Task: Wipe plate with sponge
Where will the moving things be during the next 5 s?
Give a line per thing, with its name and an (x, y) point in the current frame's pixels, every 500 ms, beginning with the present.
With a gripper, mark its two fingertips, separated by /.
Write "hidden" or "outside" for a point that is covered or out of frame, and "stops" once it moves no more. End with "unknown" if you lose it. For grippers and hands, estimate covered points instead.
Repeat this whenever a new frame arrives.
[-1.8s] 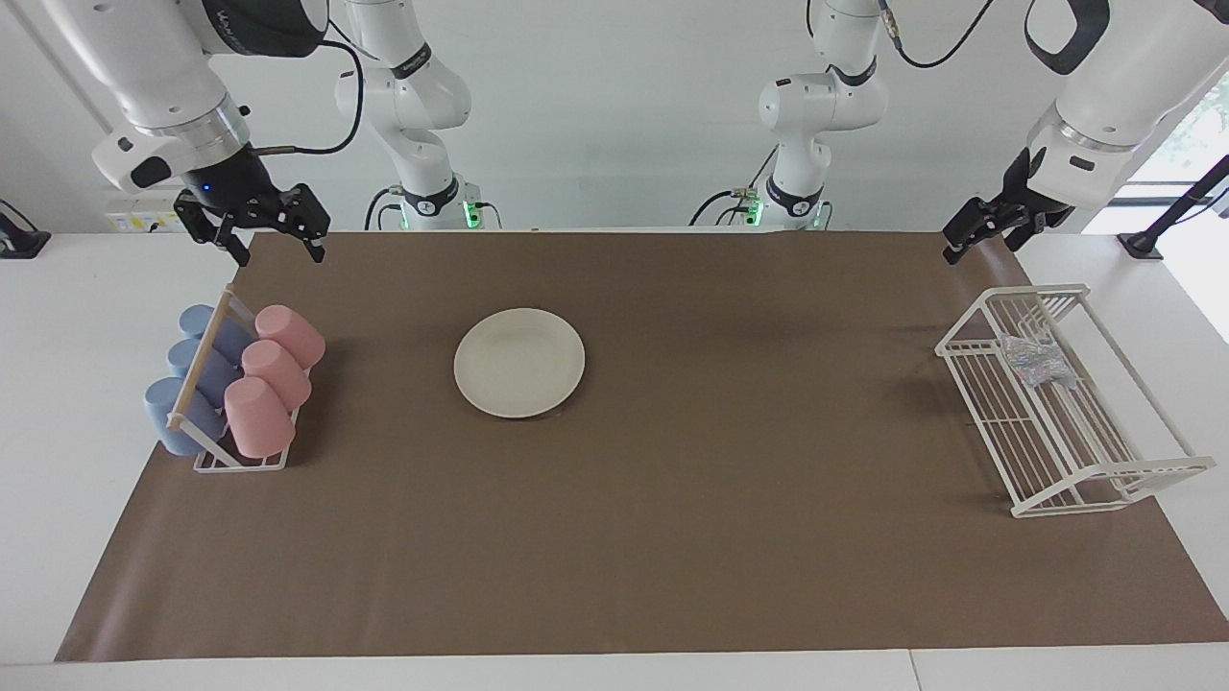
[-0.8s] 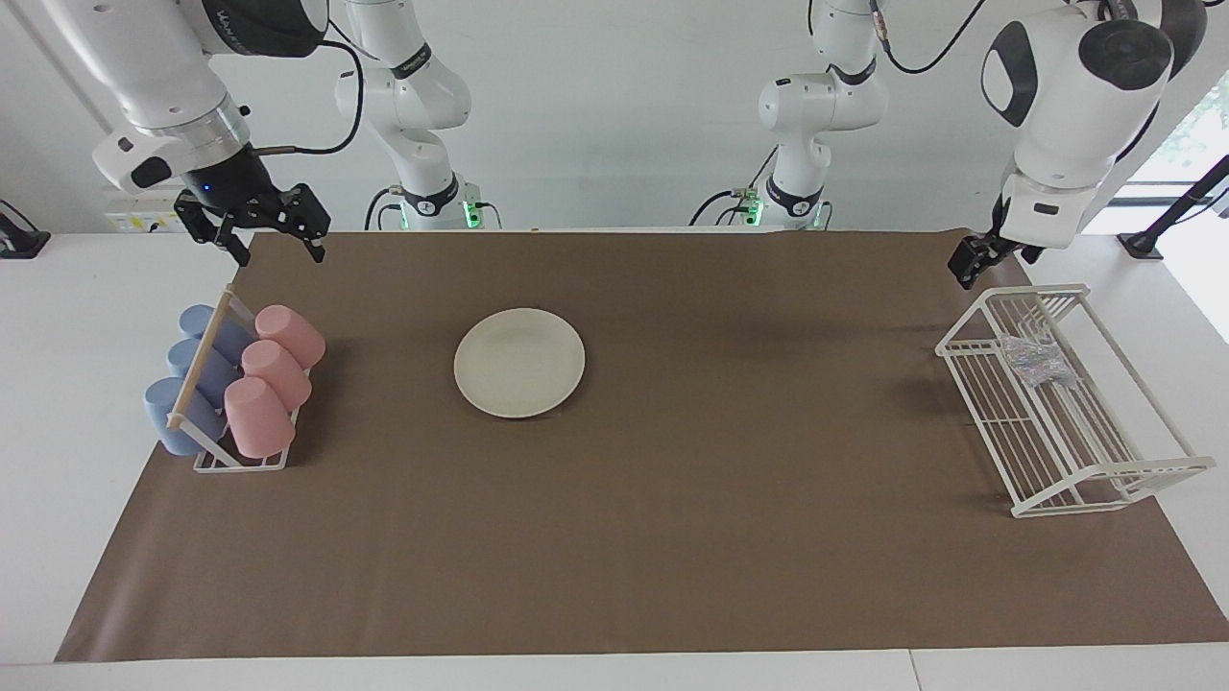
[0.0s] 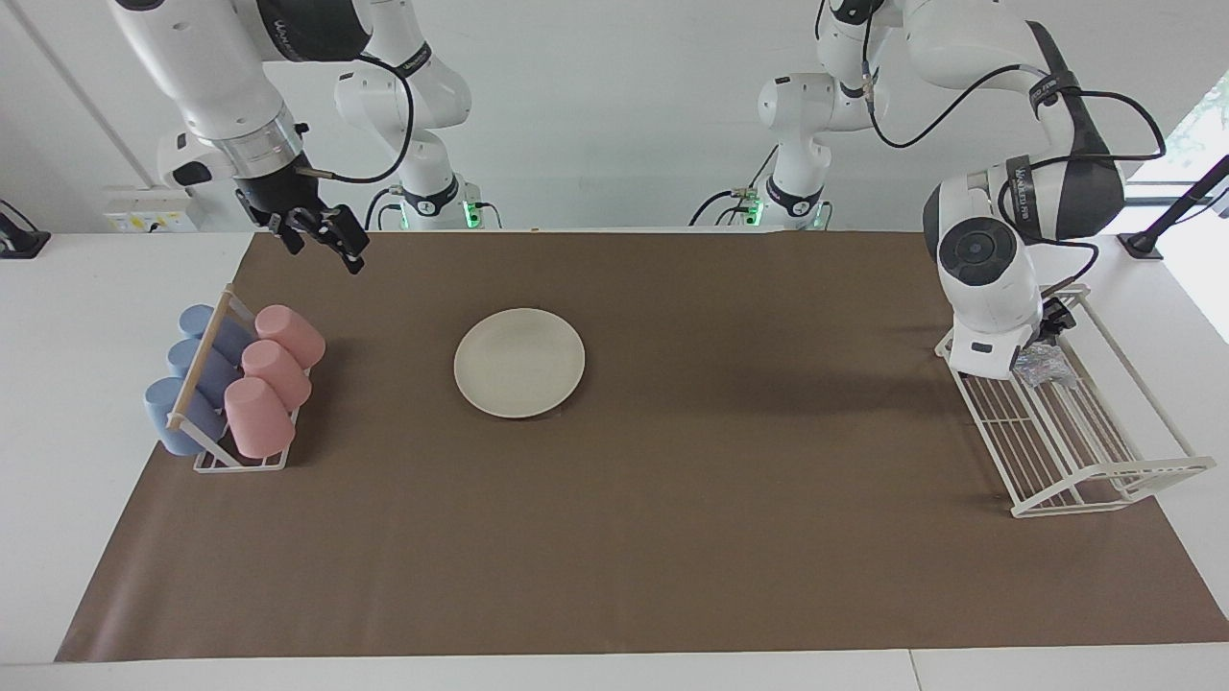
silver mesh sponge: (1039, 361) (1040, 362) (1041, 363) (1016, 344) (947, 287) (866, 246) (786, 219) (730, 215) (705, 210) stops
robot's left gripper: (988, 370)/(1048, 341) (994, 373)/(1051, 346) (1020, 364)/(1025, 361) (1017, 350)/(1019, 348) (953, 281)/(955, 280) (885, 236)/(886, 236) (803, 200)/(803, 201) (751, 205)/(750, 206) (727, 199)/(727, 200) stops
robot's right gripper: (300, 251)/(356, 270) (409, 235)/(456, 264) (461, 239)/(495, 270) (503, 218)/(531, 253) (584, 217)/(615, 261) (594, 205)/(627, 247) (617, 208)/(638, 253) (672, 188)/(688, 230) (697, 197)/(707, 236) (696, 195)/(704, 234) (698, 209)/(703, 227)

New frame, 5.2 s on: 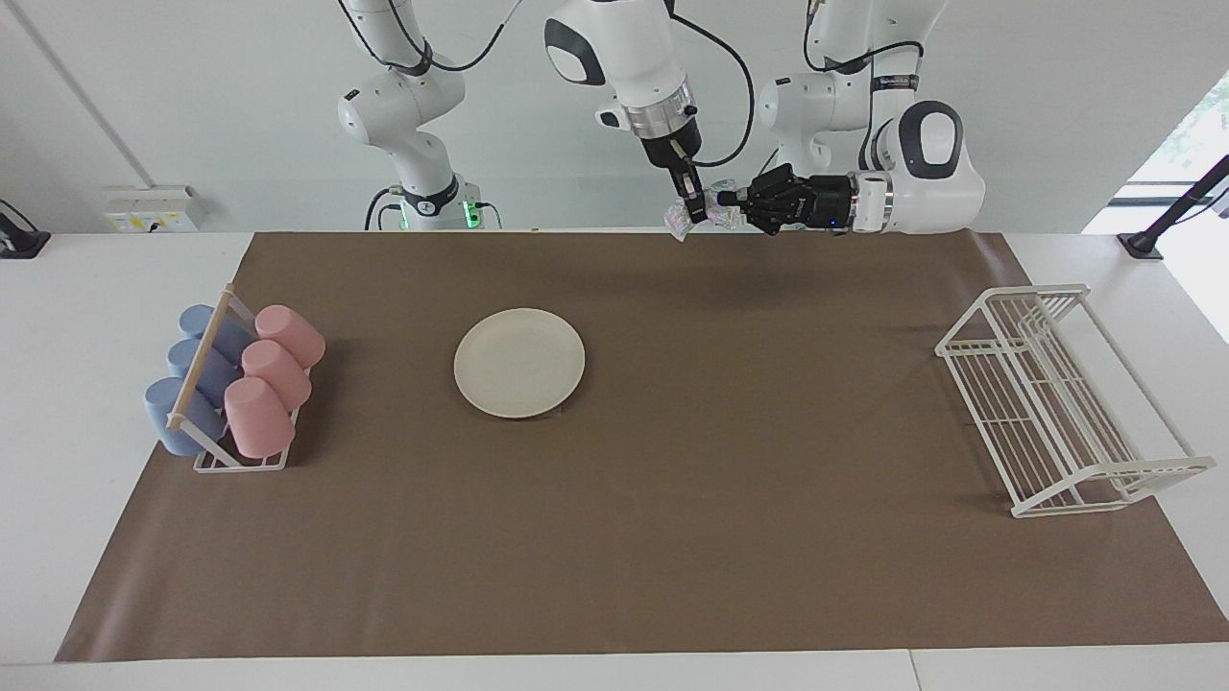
silver mesh sponge: (701, 209) (699, 209) (669, 242) (588, 326) (551, 347) (528, 357) (502, 365) (542, 351) (511, 362) (511, 364) (556, 345)
robot's left gripper: (722, 199)/(722, 201) (724, 192)/(723, 209) (754, 196)/(773, 225) (797, 215)/(830, 232) (812, 227)/(843, 235) (819, 239)/(852, 243) (828, 254)/(865, 257) (801, 255)/(842, 260) (810, 248)/(852, 254) (847, 262)/(885, 265) (850, 264)/(888, 266)
robot's right gripper: (700, 216)/(702, 222) (699, 218)/(700, 222) (665, 247)/(667, 251) (583, 337)/(585, 341) (542, 354)/(544, 358) (517, 365)/(520, 367) (492, 373)/(495, 376) (542, 355)/(545, 358) (511, 368)/(514, 371) (504, 371)/(507, 373) (556, 350)/(559, 352)

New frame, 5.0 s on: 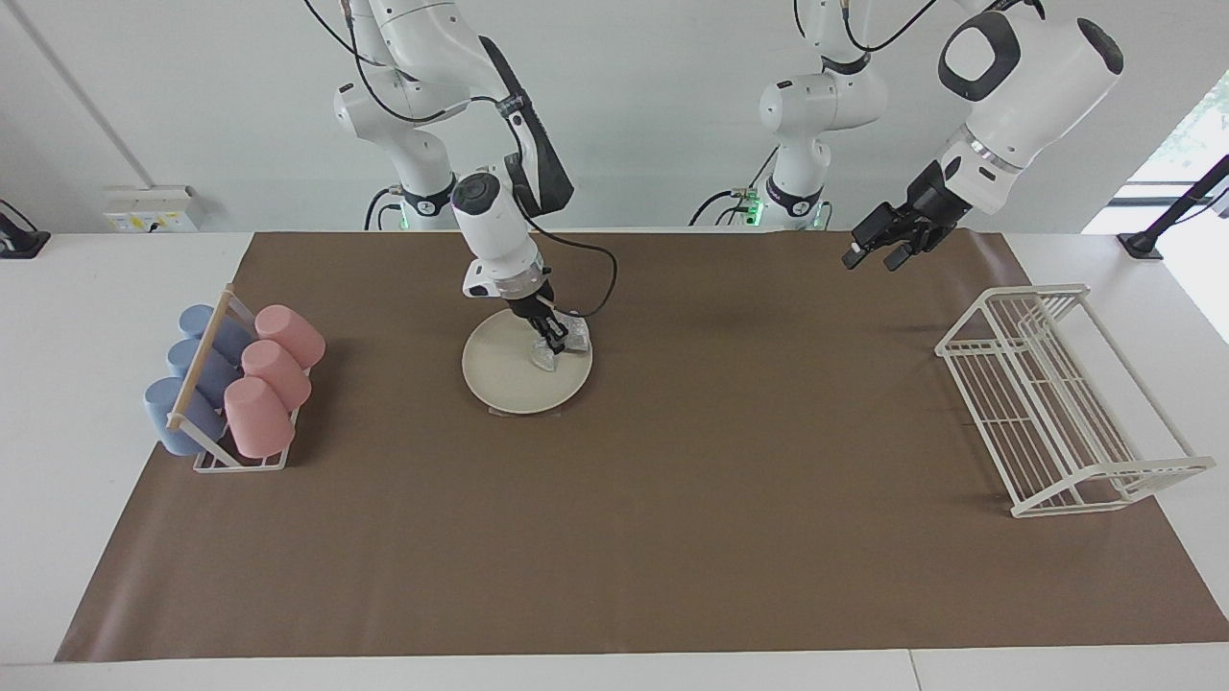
silver mesh sponge: (559, 344) (597, 317) (641, 248) (647, 236) (649, 236) (649, 239) (648, 243) (647, 244) (645, 245) (655, 256) (708, 275)
robot's left gripper: (850, 264)/(888, 266) (836, 262)/(876, 265) (781, 240)/(802, 256) (732, 218)/(737, 246) (696, 208)/(700, 239) (677, 209)/(682, 240) (663, 223)/(665, 233) (662, 226)/(662, 228) (661, 227)/(662, 229) (666, 237)/(667, 239) (711, 263)/(713, 264)
robot's right gripper: (556, 350)/(559, 353) (588, 332)/(591, 335) (636, 251)/(639, 255) (642, 245)/(644, 249) (643, 244)/(645, 248) (643, 244)/(645, 248) (643, 244)/(645, 249) (643, 246)/(645, 250) (632, 238)/(643, 257) (619, 222)/(640, 260) (581, 229)/(613, 264)

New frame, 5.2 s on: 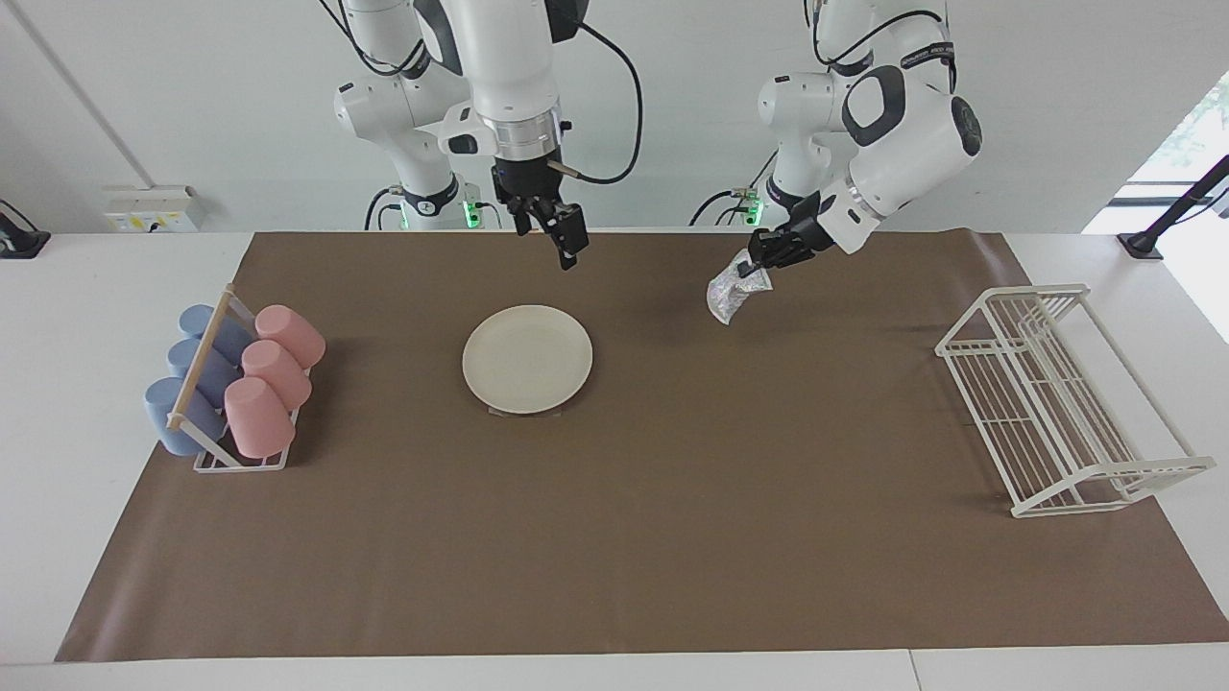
silver mesh sponge: (737, 284) (813, 293) (878, 285) (948, 288) (1018, 298) (1027, 324) (1034, 346) stops
robot's left gripper: (741, 272)/(744, 273) (816, 278)/(819, 278) (872, 263)/(876, 261) (938, 263)/(942, 260) (997, 277)/(1001, 274) (1021, 325)/(1025, 323) (1012, 339)/(1016, 337) (1015, 348)/(1019, 346) (1007, 356)/(1025, 344) (988, 368)/(1039, 332) (987, 372)/(1039, 337)
robot's right gripper: (529, 236)/(571, 267) (356, 261)/(415, 279) (288, 275)/(353, 278) (284, 274)/(351, 272) (285, 273)/(353, 270) (290, 265)/(359, 258) stops

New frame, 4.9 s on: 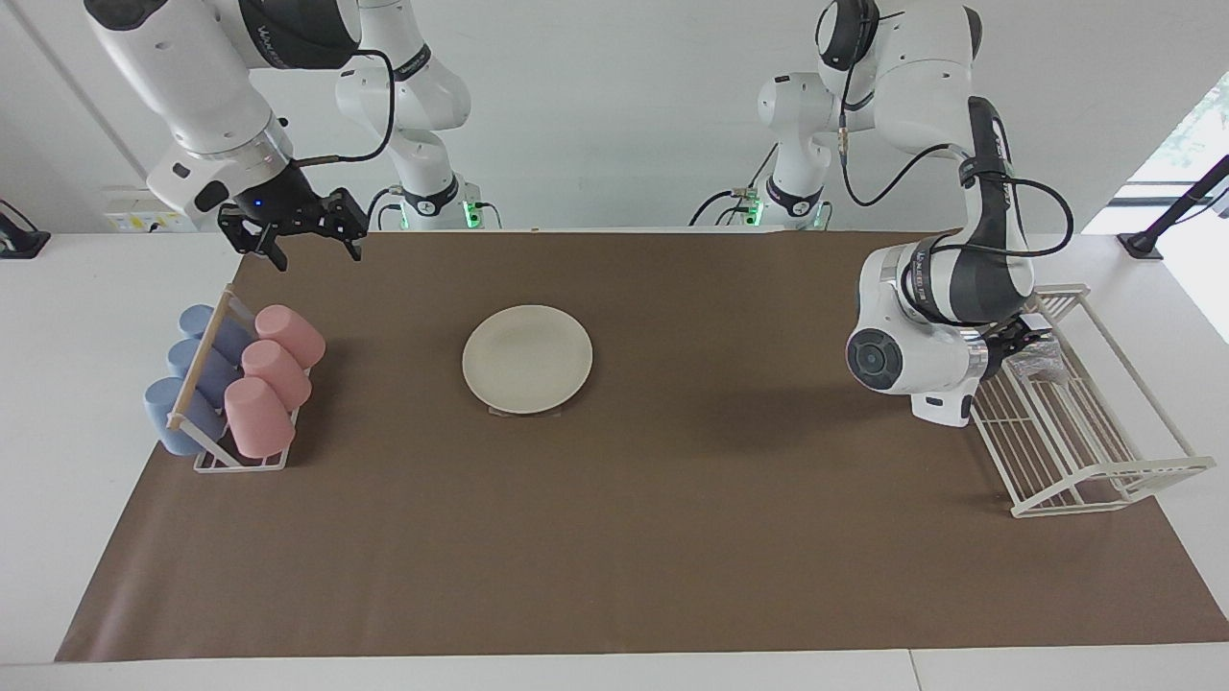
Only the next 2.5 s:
robot's left gripper: (988, 370)/(1040, 335) (996, 353)/(1054, 315) (974, 289)/(1032, 260) (927, 231)/(981, 216) (930, 246)/(983, 231) (916, 251)/(970, 237)

